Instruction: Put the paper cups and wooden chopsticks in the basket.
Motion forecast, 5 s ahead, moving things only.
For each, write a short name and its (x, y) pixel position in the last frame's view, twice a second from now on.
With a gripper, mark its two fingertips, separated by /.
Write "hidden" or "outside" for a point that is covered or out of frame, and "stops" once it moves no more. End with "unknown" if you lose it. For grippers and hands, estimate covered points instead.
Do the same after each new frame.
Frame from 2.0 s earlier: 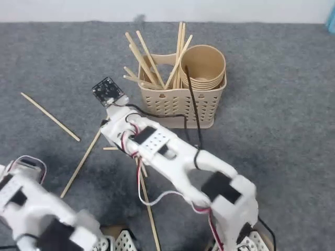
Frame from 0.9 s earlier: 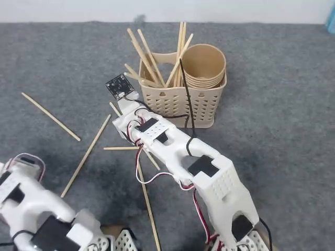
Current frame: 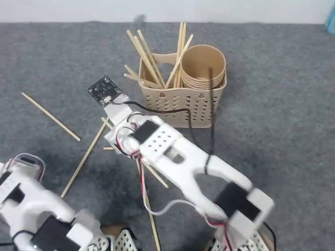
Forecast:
wooden chopstick: (135, 152) (133, 141) (150, 102) (185, 51) (177, 38) (165, 41) (164, 55) (163, 69) stops
left gripper: (24, 170)/(31, 168) (24, 170)/(31, 168) (24, 169)/(31, 167) (24, 169)/(31, 167) (24, 169)/(31, 167) (24, 169)/(31, 167) (24, 169)/(31, 167) (24, 169)/(31, 167) (24, 169)/(31, 167) (24, 168)/(32, 165) (23, 144)/(36, 136)
right gripper: (114, 133)/(118, 130) (116, 129)/(122, 124) (144, 97)/(150, 92) (179, 48)/(189, 44) (170, 19)/(178, 16) (161, 9)/(169, 6) (169, 18)/(180, 14) (177, 27)/(191, 22) (172, 111)/(185, 105) (165, 177)/(174, 169) (166, 177)/(175, 171)

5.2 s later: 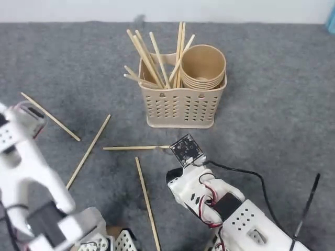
wooden chopstick: (50, 117) (50, 117) (50, 117) (50, 123) (45, 126) (39, 127) (37, 120) (30, 86) (41, 72) (95, 40) (132, 27)
left gripper: (22, 130)/(38, 119) (22, 116)/(37, 104) (24, 111)/(39, 99) (31, 112)/(37, 107) (28, 113)/(32, 110) (22, 113)/(26, 110) (18, 102)/(22, 99) (11, 63)/(17, 60) (29, 67)/(38, 64) (80, 25)/(90, 24) (114, 6)/(127, 6)

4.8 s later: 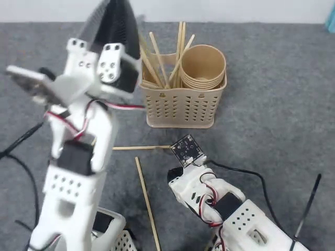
wooden chopstick: (128, 21) (137, 36) (145, 52) (154, 67) stops
left gripper: (110, 0)/(120, 0) (120, 14)/(137, 14) (130, 28)/(153, 28) (140, 42)/(170, 42) (107, 66)/(132, 63) (74, 90)/(95, 84) (80, 109)/(102, 104) (90, 119)/(112, 118) (96, 123)/(107, 123) (84, 119)/(89, 119) (63, 111)/(68, 111)

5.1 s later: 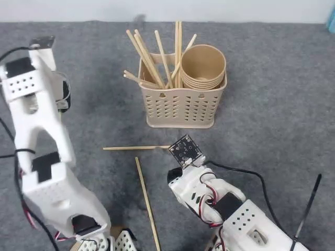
wooden chopstick: (166, 68) (166, 68) (166, 68) (165, 68) (162, 69) (166, 68) (173, 66) stops
wooden chopstick: (154, 67) (154, 67) (154, 67) (154, 67) (153, 68) (157, 68) (162, 67) (159, 68) stops
wooden chopstick: hidden (61, 119) (76, 84) (107, 56) (137, 62) (158, 65) (163, 64) stops
left gripper: (59, 110)/(63, 110) (52, 90)/(58, 89) (53, 51)/(59, 48) (78, 27)/(84, 24) (116, 38)/(122, 36) (142, 48)/(157, 48) (132, 67)/(156, 68) (87, 103)/(106, 100) (42, 138)/(55, 132) (33, 141)/(44, 135) (25, 143)/(32, 139)
right gripper: (169, 174)/(177, 168) (169, 174)/(177, 168) (169, 174)/(177, 168) (169, 174)/(177, 168) (169, 174)/(177, 168) (169, 174)/(177, 168) (169, 174)/(177, 168) (169, 175)/(177, 169) (169, 175)/(177, 169) (153, 171)/(161, 161) (137, 166)/(144, 154)

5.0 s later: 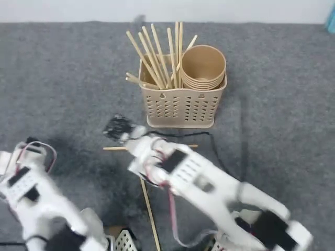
wooden chopstick: (173, 66) (173, 66) (173, 66) (173, 66) (173, 66) (173, 66) (173, 66) (173, 66) (169, 66) (164, 66) (163, 66)
wooden chopstick: (157, 68) (157, 68) (157, 68) (157, 68) (157, 68) (157, 68) (157, 68) (155, 71) (152, 78) (150, 84) (150, 84)
wooden chopstick: (163, 64) (163, 64) (163, 64) (163, 64) (163, 64) (163, 64) (163, 64) (163, 64) (160, 65) (155, 66) (155, 66)
wooden chopstick: (150, 147) (150, 147) (151, 148) (162, 161) (170, 170) hidden (169, 79) (171, 45) (169, 64) (168, 75) (169, 71)
left gripper: (25, 143)/(32, 139) (19, 156)/(26, 153) (19, 156)/(26, 153) (20, 155)/(27, 152) (22, 154)/(29, 151) (23, 153)/(30, 150) (24, 153)/(31, 150) (25, 152)/(32, 149) (26, 152)/(33, 149) stops
right gripper: (137, 166)/(144, 154) (118, 158)/(124, 143) (120, 152)/(123, 146) (123, 151)/(125, 146) (133, 151)/(137, 146) (154, 120)/(161, 116) (171, 43)/(181, 41) (178, 6)/(185, 6) (169, 31)/(175, 29) (164, 55)/(177, 50) (159, 91)/(176, 84)

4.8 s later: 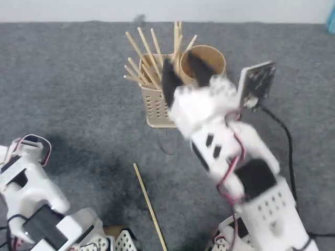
wooden chopstick: (151, 210) (151, 210) (151, 210) (151, 210) (158, 211) (165, 185) (170, 142) (179, 85) (178, 49) (172, 57) (165, 69)
left gripper: (27, 152)/(34, 149) (31, 152)/(38, 149) (37, 151)/(44, 148) (48, 150)/(54, 147) (52, 149)/(59, 146) (58, 148)/(64, 146) (68, 147)/(74, 145) (76, 145)/(82, 144) (85, 146)/(90, 145) (92, 147)/(97, 146) (94, 147)/(99, 146)
right gripper: (166, 59)/(189, 51) (147, 140)/(156, 132) (136, 177)/(139, 167) (135, 182)/(143, 174) (137, 183)/(144, 178) (150, 155)/(155, 151) (168, 110)/(176, 106) (189, 54)/(199, 51) (188, 12)/(197, 10) (173, 22)/(182, 20) (176, 39)/(198, 33)

